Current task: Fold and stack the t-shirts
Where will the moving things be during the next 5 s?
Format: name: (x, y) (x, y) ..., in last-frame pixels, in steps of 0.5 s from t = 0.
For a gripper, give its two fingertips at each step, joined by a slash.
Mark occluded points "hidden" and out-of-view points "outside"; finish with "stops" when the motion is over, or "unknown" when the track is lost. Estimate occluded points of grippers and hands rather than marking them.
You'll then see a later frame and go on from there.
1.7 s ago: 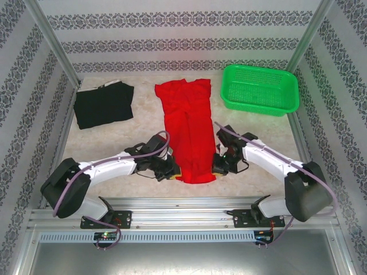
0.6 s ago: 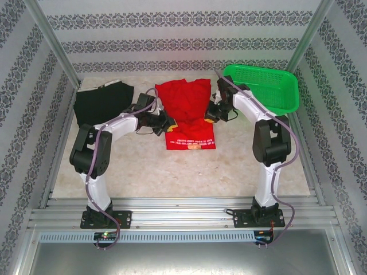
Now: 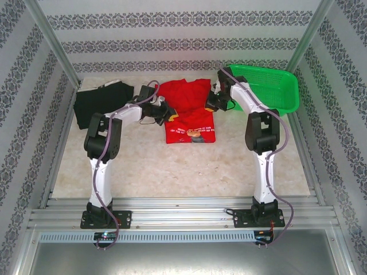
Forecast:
red t-shirt with teddy bear print: (187, 110) (187, 110) (187, 110) (187, 110) (187, 110) (186, 106) (182, 109) (177, 120) (176, 122) (175, 125) (174, 125)
robot's left gripper: (176, 116)/(177, 116) (168, 96)/(174, 85) (160, 126)/(169, 117) (170, 147)/(178, 140) (170, 141)/(177, 135) (174, 135)/(174, 135) (172, 115)/(172, 115) (161, 151)/(161, 150) (160, 153)/(160, 153) (155, 132)/(155, 132) (156, 118)/(156, 118)
robot's right gripper: (207, 109)/(207, 109) (207, 94)/(214, 99) (213, 113)/(222, 119) (209, 135)/(218, 141) (208, 136)/(217, 142) (208, 135)/(208, 135) (209, 113)/(209, 113) (206, 142)/(206, 142) (202, 138)/(202, 139) (195, 117)/(195, 117) (196, 110)/(197, 110)

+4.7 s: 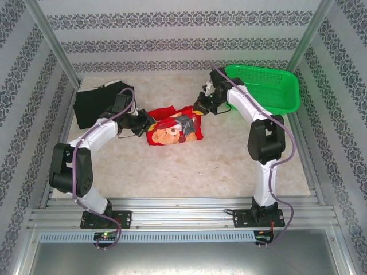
red t-shirt with teddy bear print: (174, 125) (174, 124) (173, 123) (173, 122) (173, 122) (174, 121) (172, 115) (162, 103) (145, 101) (125, 100) (114, 101)
robot's left gripper: (155, 125)/(155, 124) (156, 117)/(157, 117) (151, 108)/(159, 94) (142, 120)/(153, 107) (145, 131)/(160, 124) (152, 127)/(165, 124) (157, 119)/(158, 119) (149, 91)/(150, 92) (124, 88)/(125, 88) (105, 87)/(107, 87) (89, 91)/(91, 91)
robot's right gripper: (194, 112)/(195, 112) (196, 110)/(196, 111) (196, 98)/(202, 103) (200, 104)/(209, 111) (197, 116)/(205, 122) (202, 116)/(211, 123) (204, 119)/(212, 126) (204, 119)/(212, 125) (205, 122)/(212, 128) (205, 123)/(212, 129) (199, 120)/(207, 126)

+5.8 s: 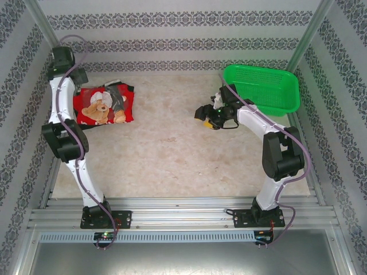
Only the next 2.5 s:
robot's left gripper: (56, 83)/(78, 78) (80, 104)/(98, 97) (99, 136)/(118, 132) (107, 131)/(126, 130) (105, 131)/(125, 129) unknown
robot's right gripper: (195, 118)/(204, 124) (224, 109)/(243, 113) (246, 139)/(266, 143) (239, 126)/(260, 127) (243, 127)/(263, 130) unknown

